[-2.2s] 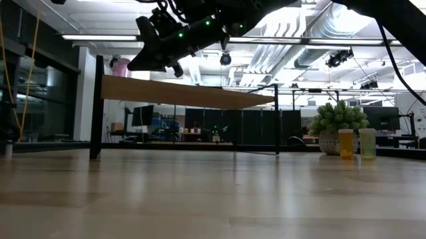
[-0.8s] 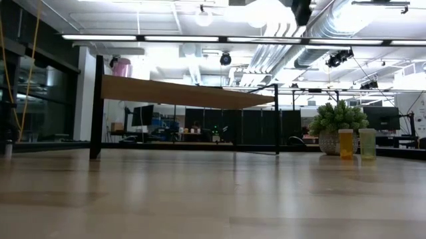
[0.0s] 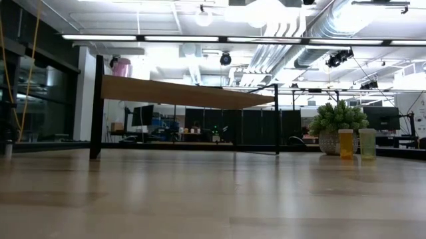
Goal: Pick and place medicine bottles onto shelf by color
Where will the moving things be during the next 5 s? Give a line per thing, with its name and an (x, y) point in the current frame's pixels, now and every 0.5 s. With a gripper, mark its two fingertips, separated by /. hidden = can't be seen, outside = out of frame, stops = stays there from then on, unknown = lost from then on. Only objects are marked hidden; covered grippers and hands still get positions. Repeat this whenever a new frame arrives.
yellow medicine bottle: (367, 144) (367, 144) (367, 144) (367, 144) (367, 144) (367, 144) (369, 143) (371, 143) (356, 124) (273, 36) (203, 38)
robot's right gripper: outside outside (361, 87)/(372, 87) (356, 121)/(374, 122) (357, 134)/(374, 132) (358, 137)/(369, 135) (361, 137)/(370, 135) (362, 137)/(369, 135) (371, 122)/(377, 123) (281, 15)/(284, 23) (199, 27)/(203, 32)

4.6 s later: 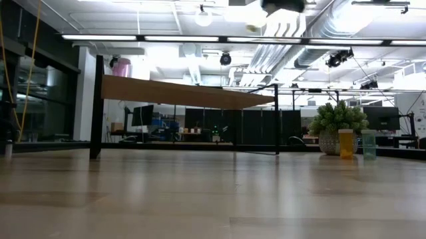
yellow medicine bottle: (256, 19) (190, 42) (215, 58) (240, 73) (245, 80) stops
robot's right gripper: (261, 10)/(264, 18) (192, 35)/(196, 40) (201, 58)/(206, 62) (240, 68)/(245, 69) (245, 76)/(249, 77) (239, 76)/(246, 78) (226, 64)/(233, 67) (255, 43)/(262, 51) (248, 70)/(256, 75) (235, 78)/(244, 81) (234, 85)/(243, 89)

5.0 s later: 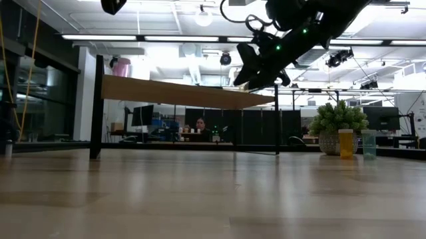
yellow medicine bottle: (244, 82) (244, 82) (236, 75) (191, 69) (146, 62) (138, 74) (139, 82) stops
robot's right gripper: (234, 85)/(243, 89) (232, 82)/(239, 85) (228, 74)/(231, 77) (175, 38)/(179, 41) (137, 62)/(141, 64) (130, 73)/(134, 76) (133, 78)/(137, 79) (132, 81)/(136, 83) (129, 81)/(138, 84) (132, 82)/(142, 86) (143, 80)/(152, 83)

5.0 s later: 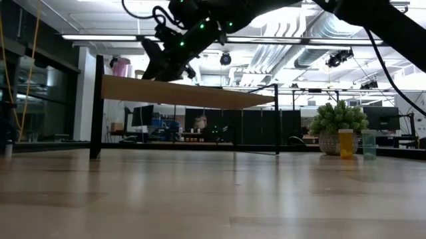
robot's right gripper: (143, 80)/(152, 83) (183, 71)/(188, 76) (263, 5)/(266, 21) outside outside outside outside outside (288, 1)/(288, 1) stops

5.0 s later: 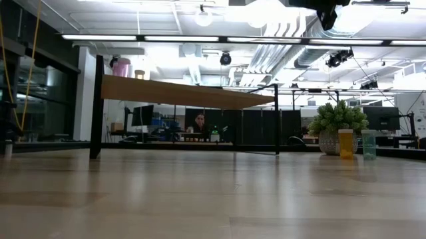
yellow medicine bottle: hidden hidden hidden hidden hidden (168, 7) (182, 21) (187, 11) (192, 9) (192, 9) (198, 14)
robot's left gripper: outside outside outside outside outside outside (183, 6)/outside outside outside outside outside
robot's right gripper: (288, 3)/(288, 3) (288, 3)/(288, 3) (288, 3)/(288, 3) outside outside outside outside/(204, 11) (183, 0)/(188, 17) (183, 4)/(187, 16) (184, 7)/(187, 15) (194, 17)/(196, 23)

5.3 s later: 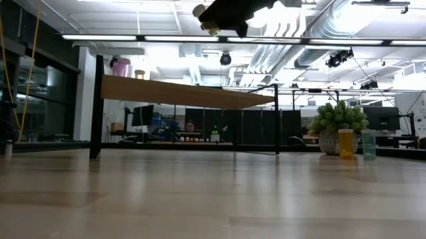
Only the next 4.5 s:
yellow medicine bottle: (206, 20) (174, 21) (145, 56) (138, 70) (154, 45) (166, 48) (163, 59) (158, 67) (159, 73) (160, 80)
robot's left gripper: outside outside outside outside outside outside outside (157, 18)/(157, 18) (160, 22)/(160, 22) (158, 21)/(158, 21)
robot's right gripper: (200, 22)/(202, 28) (166, 18)/(168, 26) (137, 54)/(142, 59) (132, 70)/(138, 74) (148, 30)/(152, 35) (161, 43)/(164, 49) (150, 60)/(154, 64) (152, 67)/(157, 71) (153, 75)/(158, 78) (155, 80)/(160, 83)

